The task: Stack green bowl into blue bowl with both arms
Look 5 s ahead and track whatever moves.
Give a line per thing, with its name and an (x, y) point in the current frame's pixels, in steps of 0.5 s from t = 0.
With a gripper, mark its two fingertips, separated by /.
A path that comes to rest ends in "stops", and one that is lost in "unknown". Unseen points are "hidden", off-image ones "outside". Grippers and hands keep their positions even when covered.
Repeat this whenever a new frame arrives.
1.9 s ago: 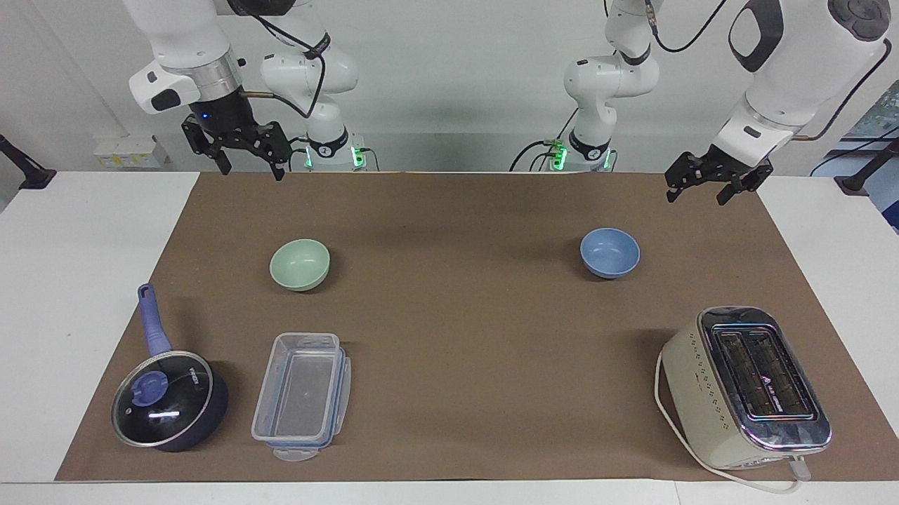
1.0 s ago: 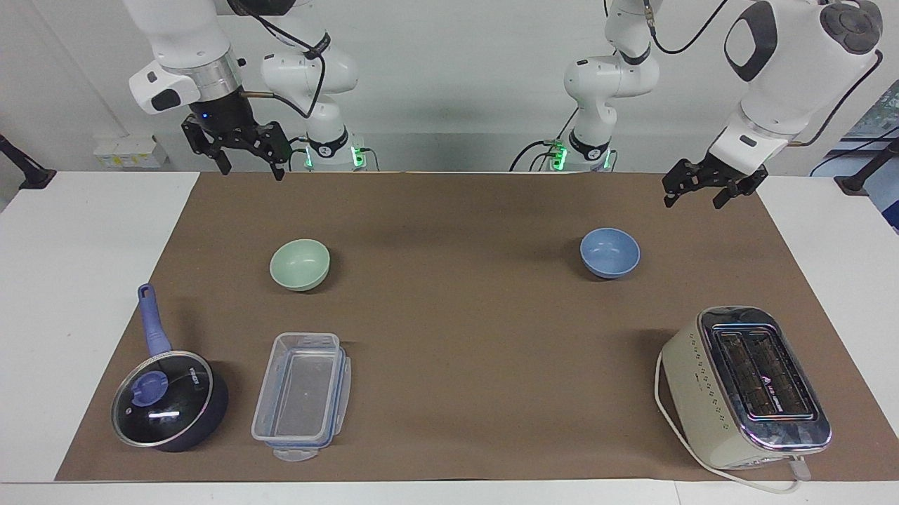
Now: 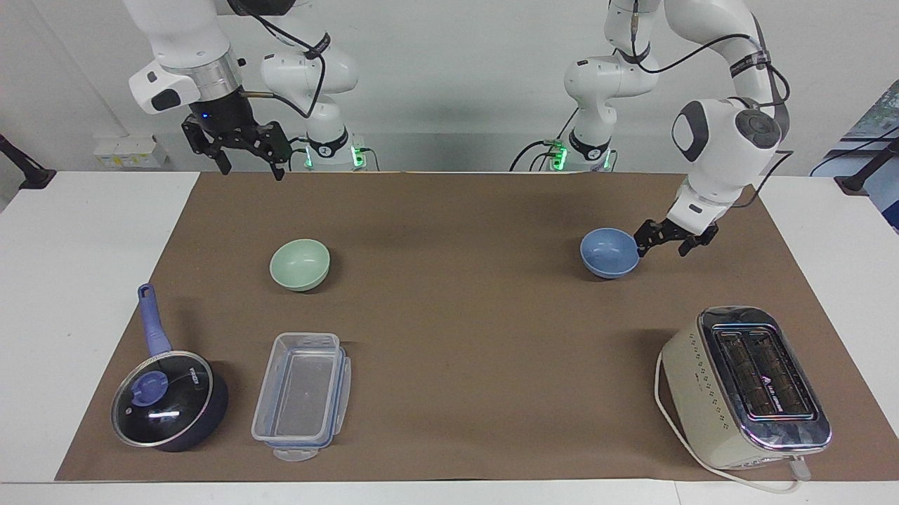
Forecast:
blue bowl: (610, 252) (610, 257) (611, 265) (623, 246) (584, 240) (491, 243) stops
robot's left gripper: (634, 262)/(671, 261) (627, 272)/(641, 272) (643, 267)/(645, 267) (635, 248)/(638, 247) (559, 245)/(561, 245) (508, 253)/(511, 254) (501, 254)/(522, 256) (558, 264)/(598, 265) (643, 244)/(687, 247) (685, 209)/(734, 211) (688, 209)/(737, 211)
robot's right gripper: (229, 170)/(278, 176) (229, 170)/(278, 176) (229, 170)/(278, 176) (229, 170)/(278, 176) (229, 170)/(278, 176) (229, 170)/(278, 176) (229, 170)/(278, 175) (220, 173)/(269, 179) (225, 211)/(272, 214) (235, 249)/(276, 250) (255, 272)/(292, 272)

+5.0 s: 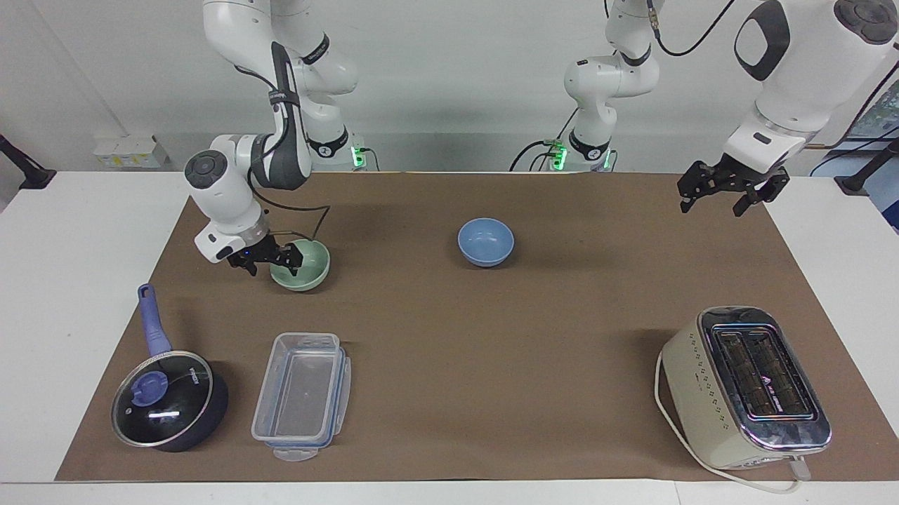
green bowl: (299, 264) (299, 264) (305, 260) (382, 247) (464, 230) (483, 228) (487, 234) stops
robot's right gripper: (256, 272)/(293, 272) (270, 275)/(287, 274) (276, 265)/(279, 265) (355, 254)/(357, 253) (444, 234)/(446, 234) (454, 235)/(455, 235) (460, 241)/(461, 241) (451, 242)/(472, 238) (395, 232)/(435, 229) (283, 220)/(328, 224) (238, 183)/(287, 191)

